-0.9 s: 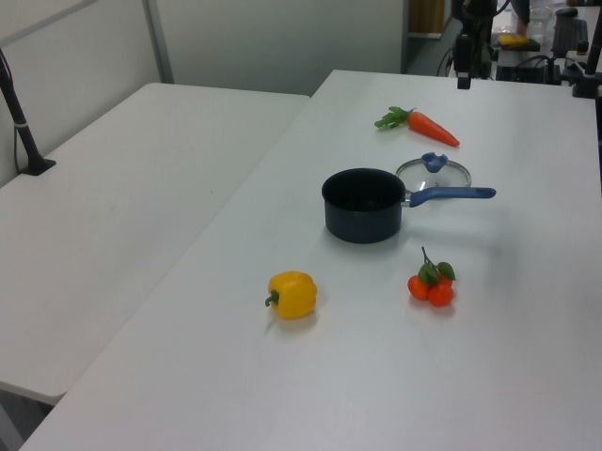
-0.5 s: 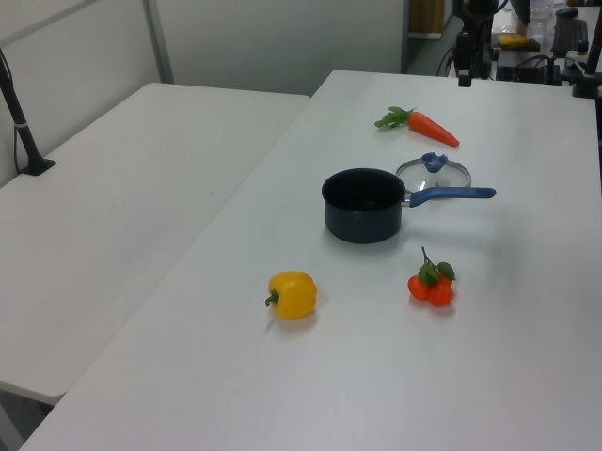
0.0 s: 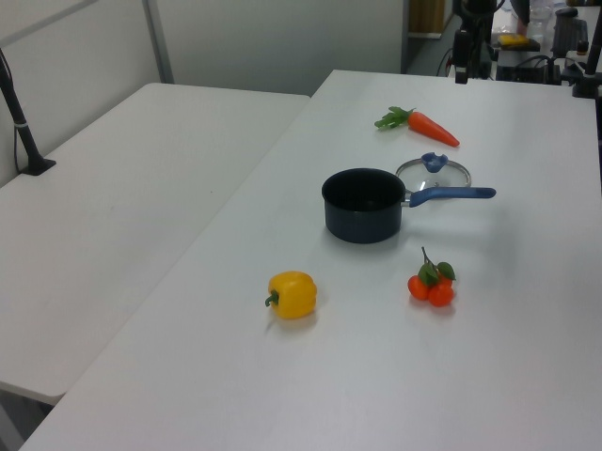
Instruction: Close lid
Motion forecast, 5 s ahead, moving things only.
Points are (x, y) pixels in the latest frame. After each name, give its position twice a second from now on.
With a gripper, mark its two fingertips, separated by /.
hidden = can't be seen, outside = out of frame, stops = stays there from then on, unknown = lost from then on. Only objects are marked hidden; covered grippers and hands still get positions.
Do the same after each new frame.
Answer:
glass lid with blue knob: (434, 176) (434, 176) (434, 176) (434, 176) (434, 176) (434, 175) (434, 152) (425, 129) (401, 130) (372, 156) (364, 175)
gripper: (474, 63)/(462, 83) (468, 86)/(460, 106) (452, 123)/(443, 143) (444, 146)/(435, 166) (443, 154)/(436, 169) (443, 156)/(437, 169) (446, 140)/(439, 152) (438, 102)/(429, 113) (411, 109)/(404, 120) (382, 133)/(377, 146) (371, 154)/(367, 168)

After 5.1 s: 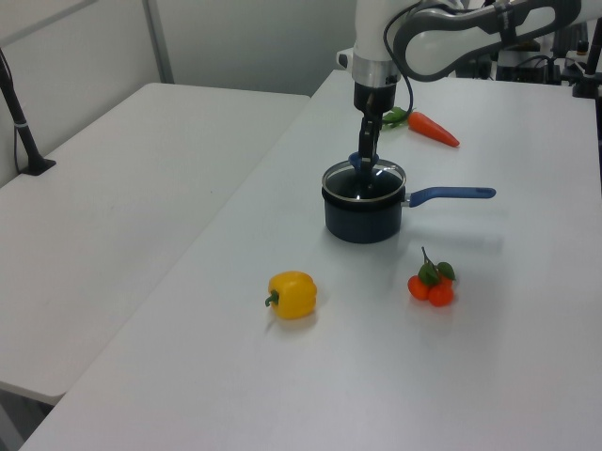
gripper: (371, 155)/(367, 170) (367, 161)/(363, 176) (366, 162)/(361, 178) (373, 163)/(368, 178) (374, 160)/(369, 176) (375, 162)/(369, 178) (371, 161)/(365, 176) (372, 164)/(366, 179) (373, 160)/(365, 180) (400, 129)/(390, 153) (452, 73)/(440, 95)

